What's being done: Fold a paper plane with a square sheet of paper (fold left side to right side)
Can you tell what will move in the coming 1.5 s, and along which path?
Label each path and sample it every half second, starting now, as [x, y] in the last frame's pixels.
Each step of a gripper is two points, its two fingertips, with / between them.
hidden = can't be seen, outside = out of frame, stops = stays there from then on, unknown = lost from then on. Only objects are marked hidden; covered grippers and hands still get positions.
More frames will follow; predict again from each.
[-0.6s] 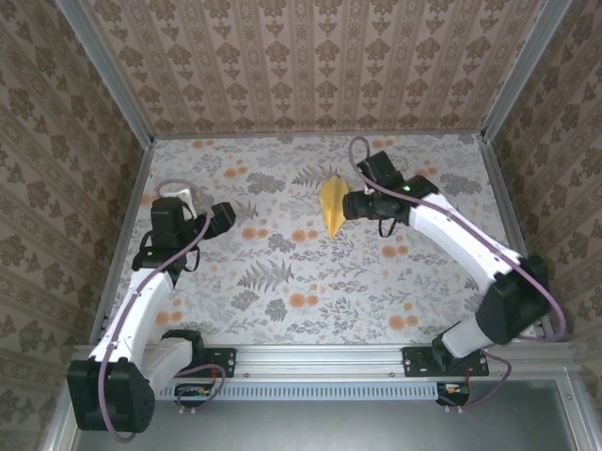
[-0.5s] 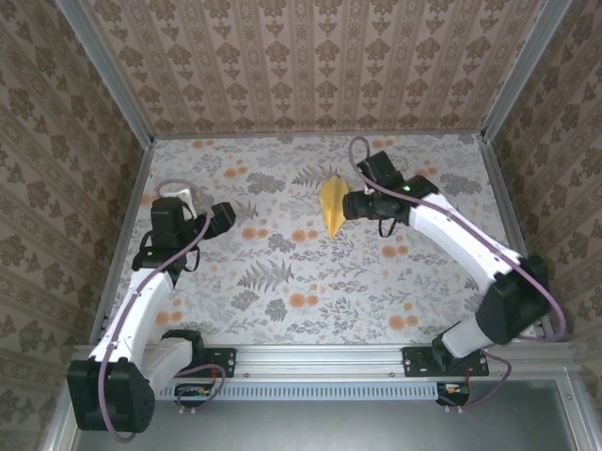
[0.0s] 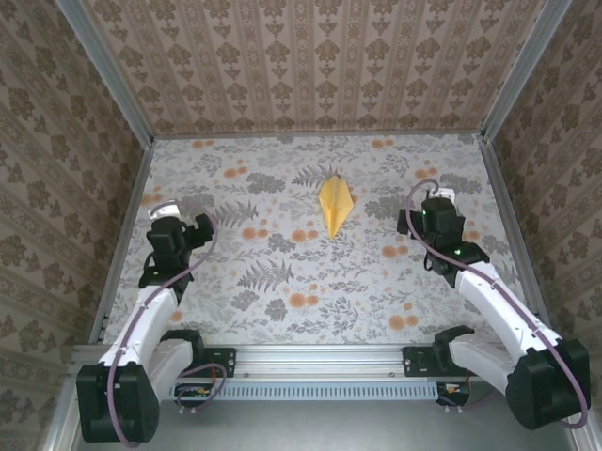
robot's left gripper: [165, 227]/[198, 216] [173, 221]/[207, 217] [188, 214]/[220, 216] [185, 213]/[217, 214]
robot's right gripper: [408, 213]/[444, 218] [411, 216]/[445, 220] [403, 211]/[435, 212] [404, 206]/[436, 206]

